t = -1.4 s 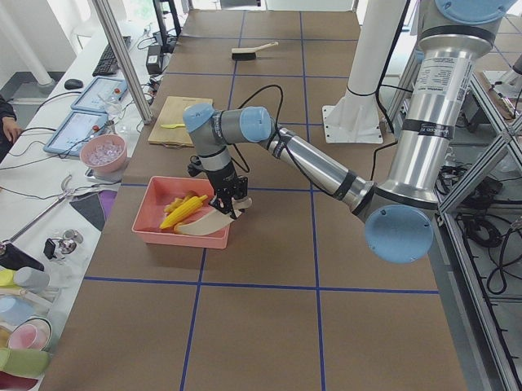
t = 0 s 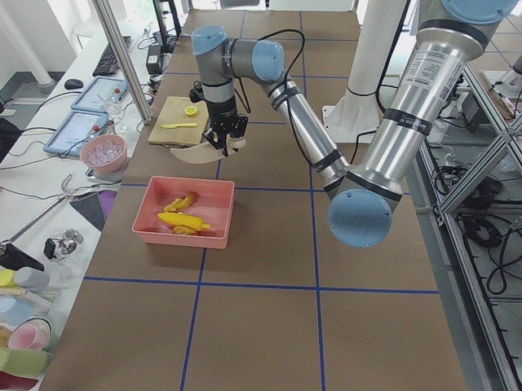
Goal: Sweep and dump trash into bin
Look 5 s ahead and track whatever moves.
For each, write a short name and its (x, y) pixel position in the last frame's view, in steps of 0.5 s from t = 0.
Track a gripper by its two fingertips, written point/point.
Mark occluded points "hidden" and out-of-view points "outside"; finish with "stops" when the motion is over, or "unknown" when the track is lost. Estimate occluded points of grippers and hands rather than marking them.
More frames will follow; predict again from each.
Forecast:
beige dustpan: (204, 152) (225, 143) (246, 135) (266, 127) (272, 132) (277, 137) (279, 139) stops
robot's left gripper: (226, 157)/(234, 152) (233, 137)/(242, 135) (250, 140)/(258, 139) (268, 141)/(275, 141) (277, 147)/(284, 147) (280, 150)/(287, 149) (280, 151)/(287, 150) (274, 149)/(293, 147) (268, 142)/(288, 140) (239, 141)/(259, 134) (211, 165)/(228, 150)

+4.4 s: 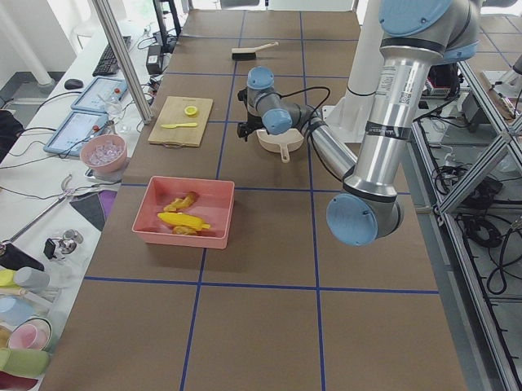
robot's left gripper: (248, 140)/(269, 134) (214, 157)/(233, 144) (208, 205)/(219, 184) (233, 260)/(236, 232) (249, 291)/(247, 261) (250, 295)/(248, 265) (249, 295)/(247, 264) (248, 294)/(246, 263) (247, 293)/(245, 262) (246, 292)/(244, 262) (235, 287)/(235, 257)

